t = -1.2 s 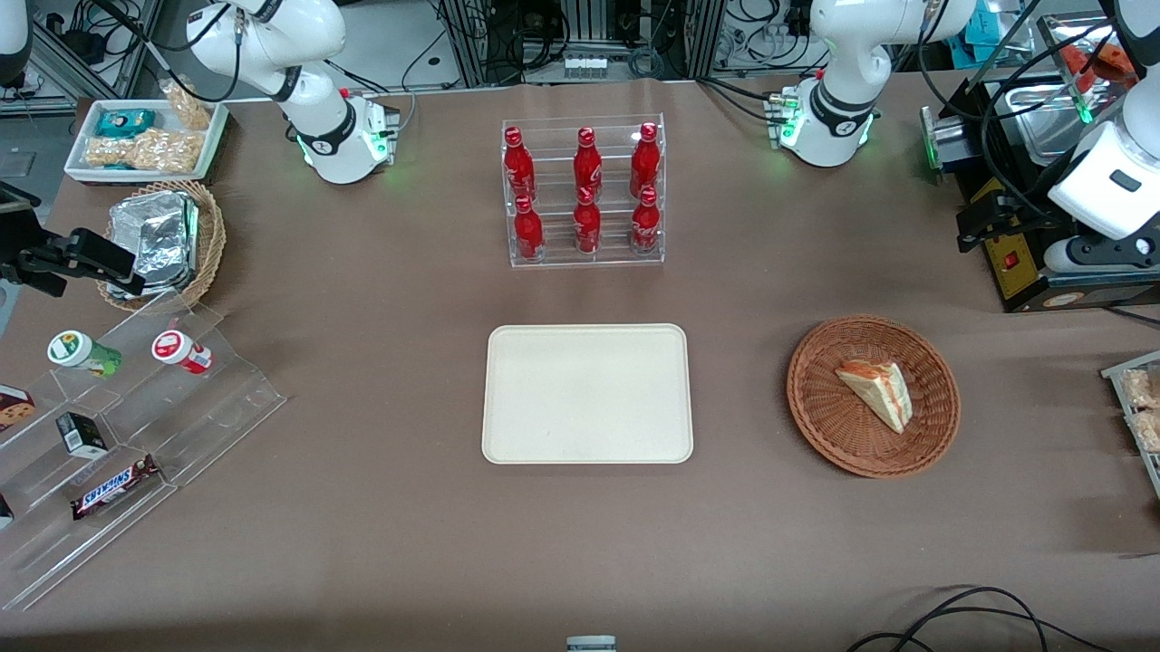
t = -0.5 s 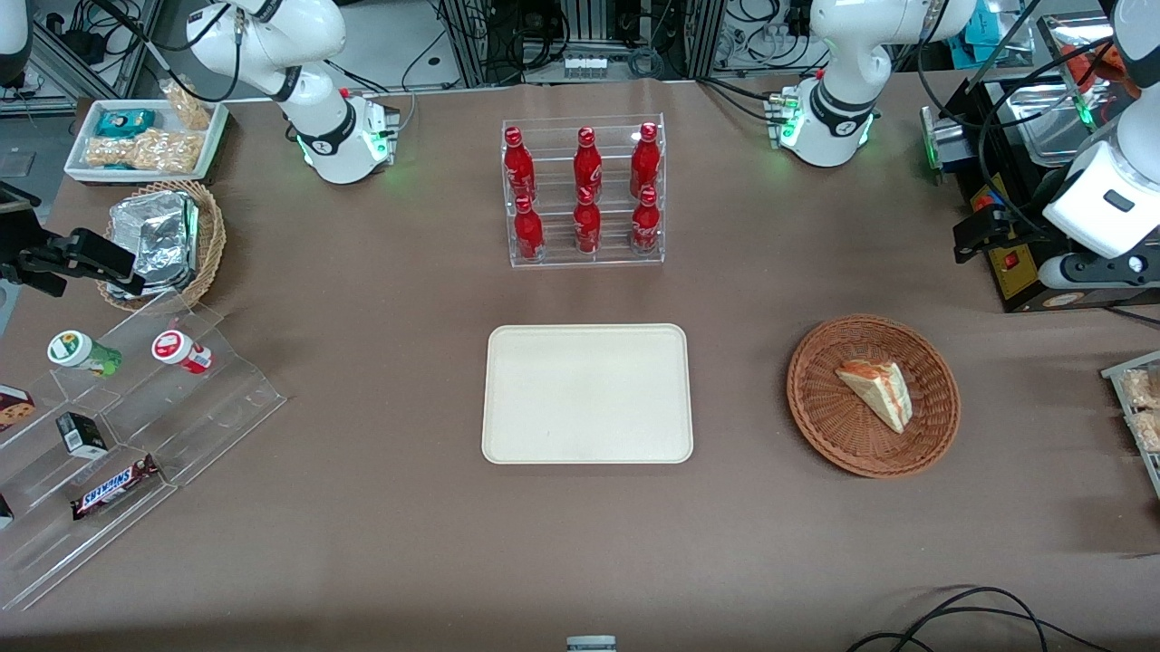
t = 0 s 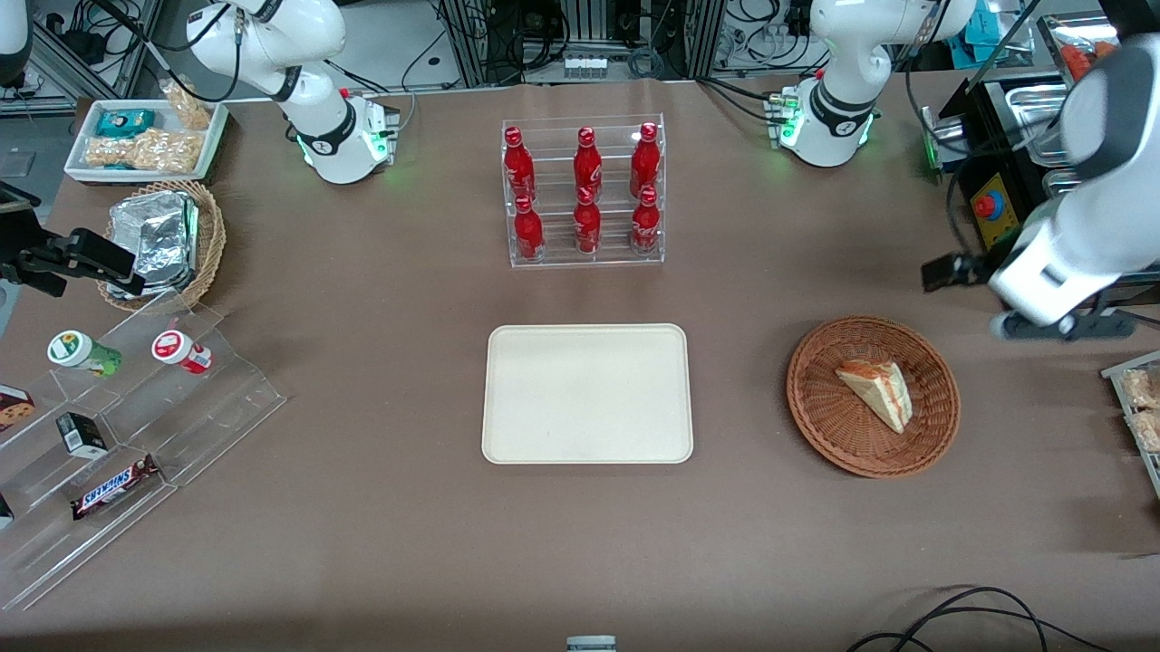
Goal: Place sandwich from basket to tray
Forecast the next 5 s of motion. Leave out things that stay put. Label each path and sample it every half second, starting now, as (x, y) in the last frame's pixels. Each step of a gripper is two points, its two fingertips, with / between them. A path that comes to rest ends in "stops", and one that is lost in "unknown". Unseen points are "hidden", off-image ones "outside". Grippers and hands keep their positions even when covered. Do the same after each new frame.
triangular sandwich: (877, 393) (877, 393) (877, 393) (881, 383) (860, 375) (734, 396) (627, 401) (591, 400) stops
gripper: (930, 285)/(998, 283) (881, 348)/(937, 342) (870, 390)/(904, 356) (879, 389)/(893, 369) (880, 366)/(887, 359) (735, 382)/(743, 381) (611, 381)/(619, 381) (593, 384)/(600, 383) (574, 384)/(614, 379) (647, 340)/(708, 325) (768, 345)/(826, 323)

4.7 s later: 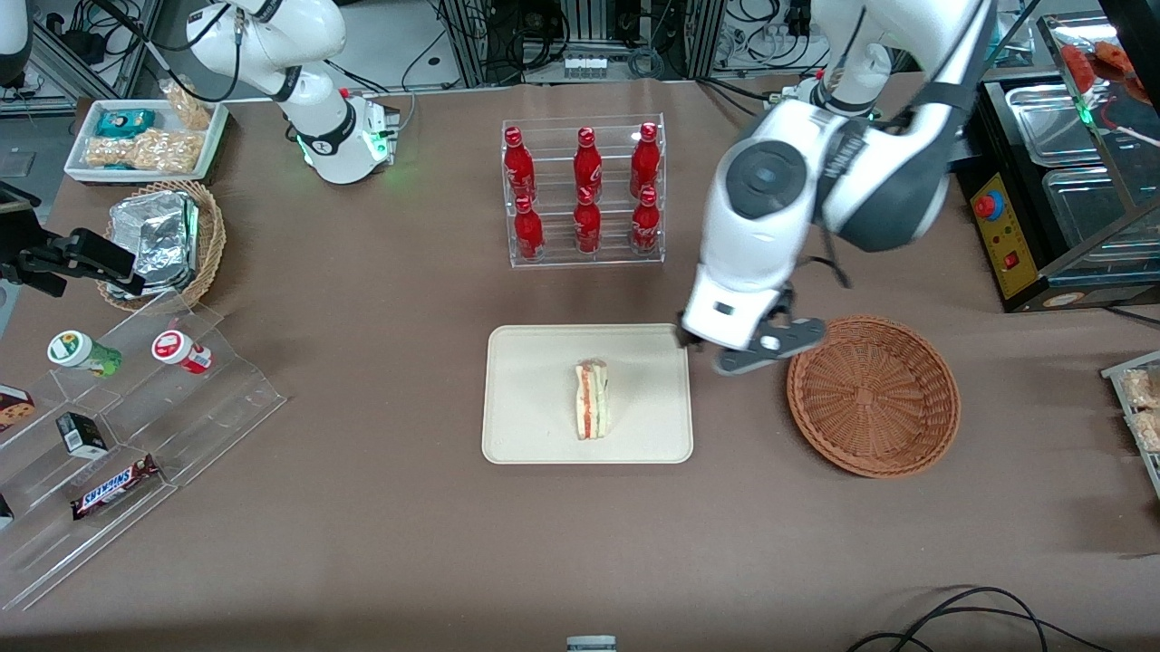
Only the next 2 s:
gripper: (701, 347)/(759, 326) (804, 330)/(865, 311) (894, 268)/(961, 259) (972, 262)/(1047, 261) unknown

